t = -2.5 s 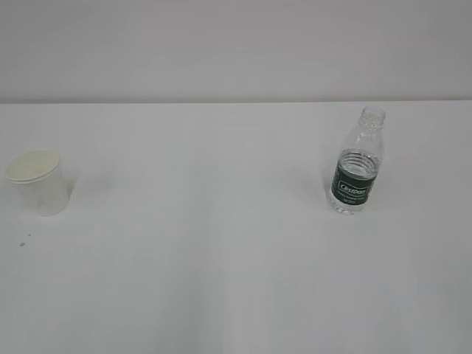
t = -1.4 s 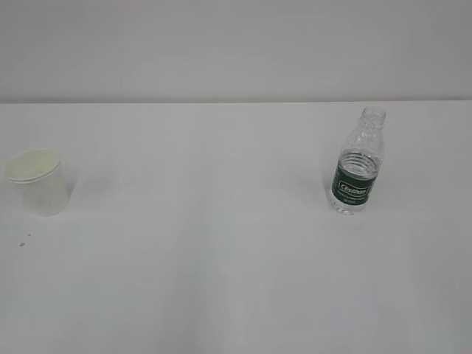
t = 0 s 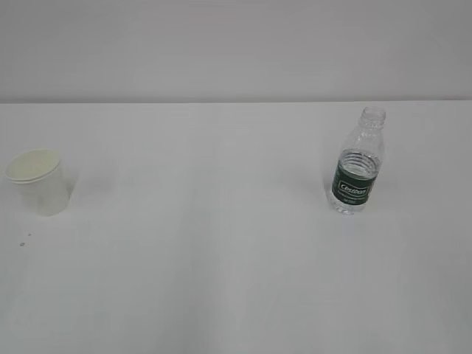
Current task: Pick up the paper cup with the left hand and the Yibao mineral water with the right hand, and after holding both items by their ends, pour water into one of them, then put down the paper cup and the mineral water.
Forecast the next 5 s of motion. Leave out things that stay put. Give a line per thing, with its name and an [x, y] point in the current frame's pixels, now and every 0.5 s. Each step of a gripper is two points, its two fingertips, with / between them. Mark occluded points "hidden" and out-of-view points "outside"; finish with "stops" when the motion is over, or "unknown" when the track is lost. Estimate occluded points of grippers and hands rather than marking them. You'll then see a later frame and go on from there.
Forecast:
robot's right gripper: outside outside outside outside outside outside outside outside outside [430, 198]/outside outside

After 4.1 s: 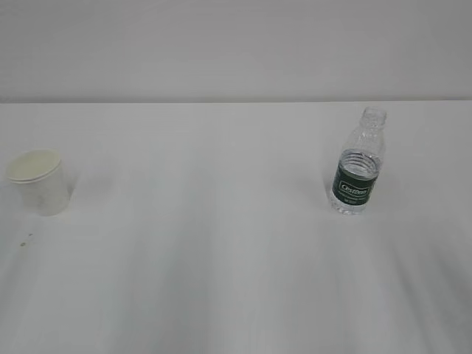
robot's left gripper: outside outside outside outside outside outside outside outside outside/[12, 246] outside/[24, 250] outside/[12, 220]
robot's right gripper: outside [439, 194]/outside outside outside outside [455, 192]/outside [417, 232]/[471, 222] [394, 249]/[444, 238] [393, 251]/[441, 240] [394, 250]/[440, 240] [392, 245]/[438, 235]

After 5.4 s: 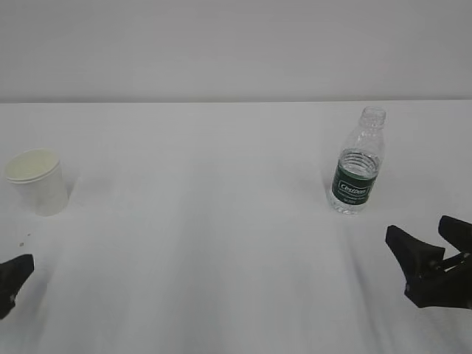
robot's left gripper: outside/[26, 259] outside/[29, 275] outside/[19, 249] outside/[19, 249] outside/[18, 249] outside/[18, 249] outside/[18, 249] outside/[19, 249] stops
robot's right gripper: [391, 237]/[436, 227] [392, 236]/[437, 227] [392, 236]/[437, 227] [384, 218]/[429, 208] [372, 229]/[418, 218] [362, 225]/[410, 214] [354, 213]/[402, 204] [350, 209]/[398, 201] [346, 211]/[391, 203] [339, 203]/[383, 195] [334, 202]/[377, 195]

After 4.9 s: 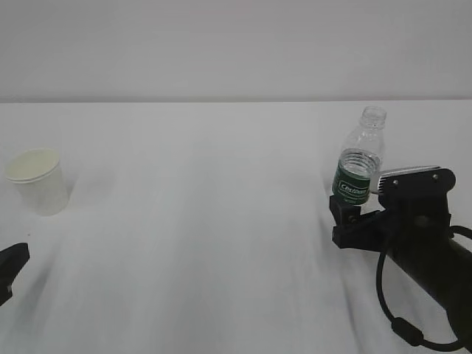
robot's left gripper: outside/[22, 250] outside/[22, 250] outside/[22, 250] outside/[22, 250] outside/[31, 231] outside/[34, 221] stops
robot's right gripper: [334, 204]/[376, 197] [338, 206]/[381, 201] [334, 201]/[375, 195] [331, 194]/[371, 189] [331, 194]/[371, 189] [333, 193]/[373, 188] [332, 188]/[372, 182] [329, 187]/[367, 182] [325, 184]/[362, 179] [336, 181]/[373, 177] [330, 166]/[366, 163]

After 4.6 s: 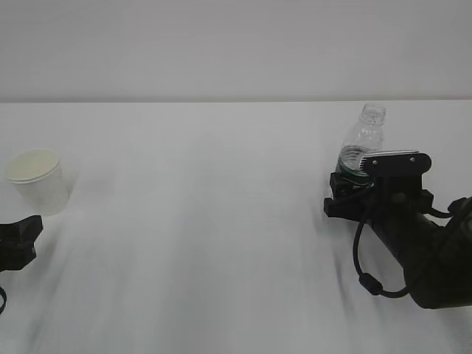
robot's right gripper: [335, 180]/[373, 177] [329, 163]/[366, 160] [326, 166]/[362, 163] [326, 166]/[362, 162] [328, 167]/[363, 162] [331, 166]/[360, 163] [332, 166]/[361, 163] [332, 166]/[361, 163] [334, 166]/[359, 163] [334, 165]/[360, 162] [339, 162]/[366, 159]

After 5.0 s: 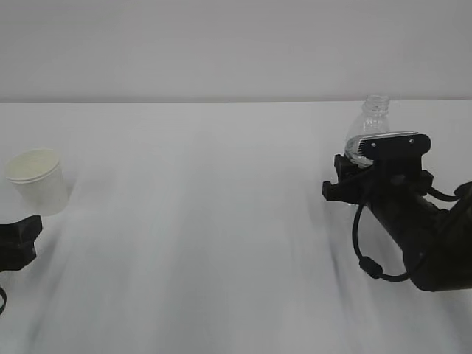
clear water bottle with green label: [362, 152] [363, 140] [365, 128] [366, 116] [379, 110] [373, 113] [359, 120] [354, 126] stops
robot's left gripper: outside/[35, 222] [0, 224]/[35, 222] [0, 224]/[35, 222] [0, 224]/[35, 222] [5, 224]/[39, 223] [7, 224]/[40, 223] [7, 224]/[40, 223] [7, 224]/[40, 223] [12, 217]/[44, 216] [19, 211]/[51, 210] [17, 202]/[49, 201]
robot's right gripper: [339, 162]/[366, 158] [347, 150]/[375, 146] [338, 137]/[366, 130] [331, 132]/[359, 124] [341, 131]/[370, 121] [333, 123]/[362, 110] [307, 150]/[331, 132] [304, 154]/[328, 136] stops

